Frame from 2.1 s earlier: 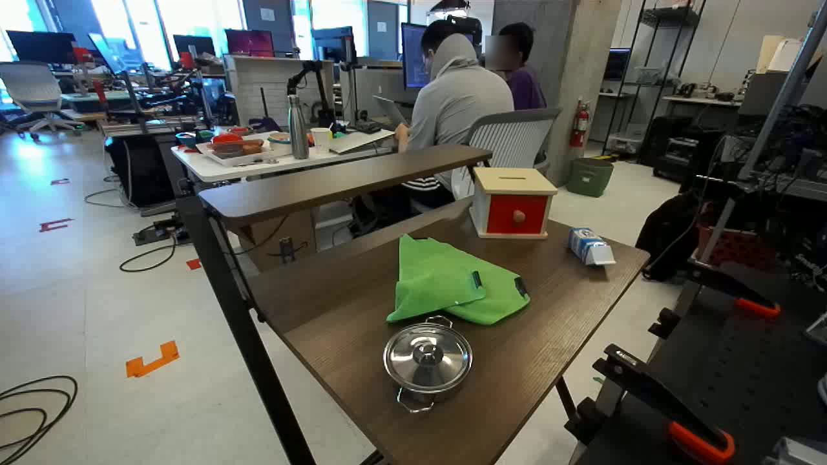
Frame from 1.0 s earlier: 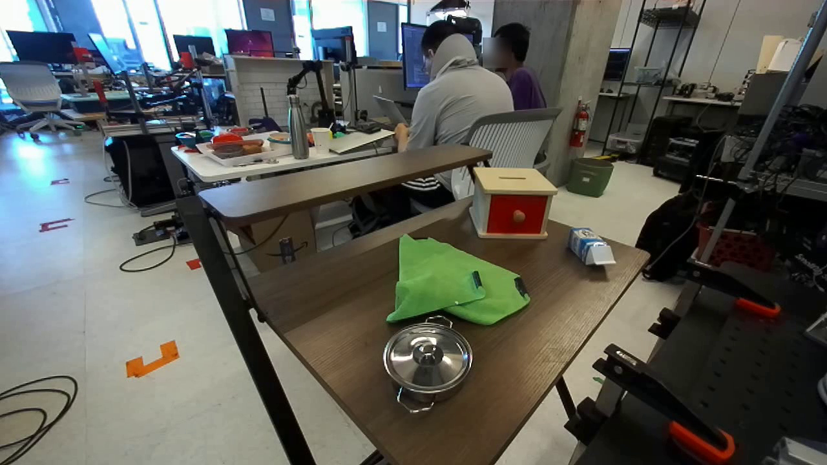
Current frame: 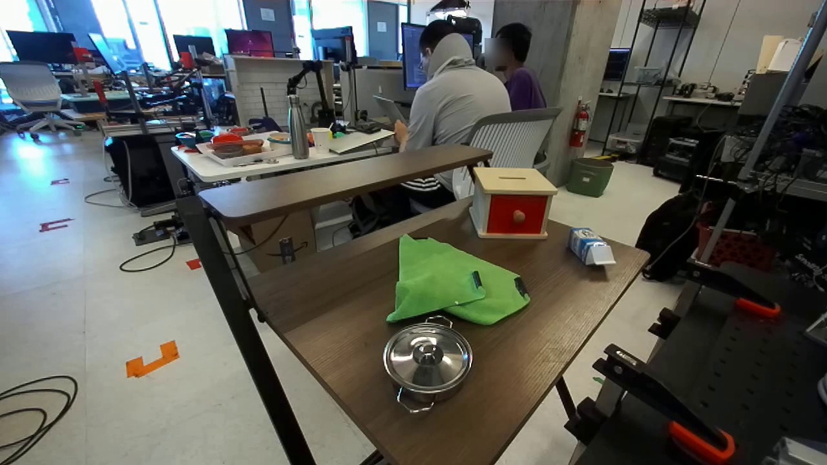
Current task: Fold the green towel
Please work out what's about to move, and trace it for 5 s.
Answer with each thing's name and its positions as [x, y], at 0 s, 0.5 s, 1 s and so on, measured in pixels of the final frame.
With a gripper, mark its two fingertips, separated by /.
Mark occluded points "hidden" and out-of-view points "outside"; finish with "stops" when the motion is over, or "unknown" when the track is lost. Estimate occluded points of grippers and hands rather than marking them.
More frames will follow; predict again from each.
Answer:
gripper: outside outside outside outside outside outside outside [651, 93]/[598, 98] [623, 168]/[571, 177] [618, 222]/[566, 233] [592, 252]/[540, 262]

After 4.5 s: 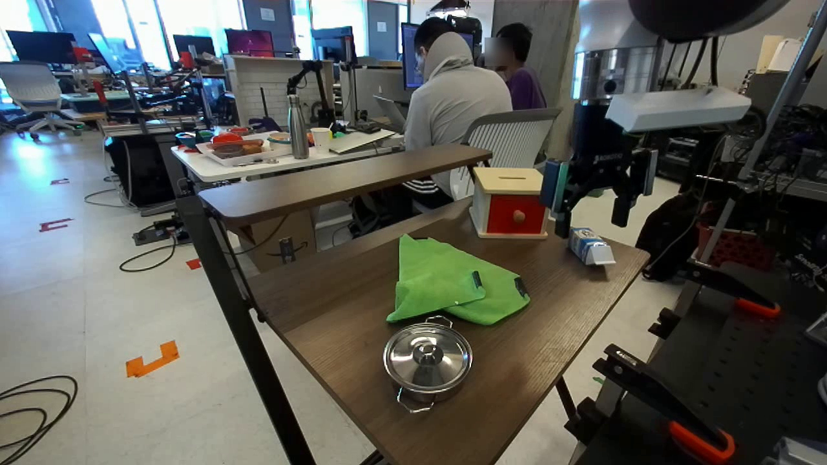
green towel: [451, 283] [451, 283] [451, 283] [452, 283] [455, 283] [465, 280] [467, 276] [469, 272] [464, 270] [453, 270] [442, 270]
gripper: [617, 225]/[565, 236] [591, 254]/[539, 264] [570, 272]/[517, 277] [560, 282]/[508, 286] [540, 289]/[512, 291] [525, 285]/[523, 285] [529, 268]/[527, 268] [517, 245]/[514, 245] [490, 233]/[487, 233] [461, 220]/[459, 220] [440, 240]/[438, 240]

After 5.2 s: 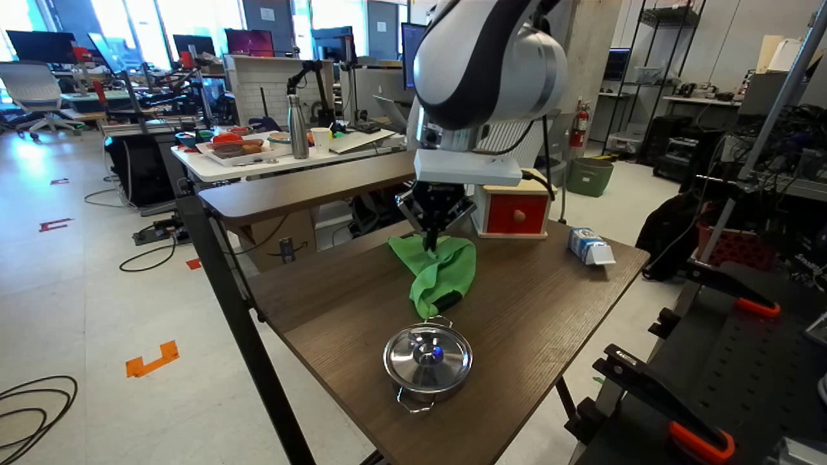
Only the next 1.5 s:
gripper: [430, 248]/[428, 248] [420, 267]/[409, 267] [430, 255]/[392, 256] [429, 213]/[379, 210]

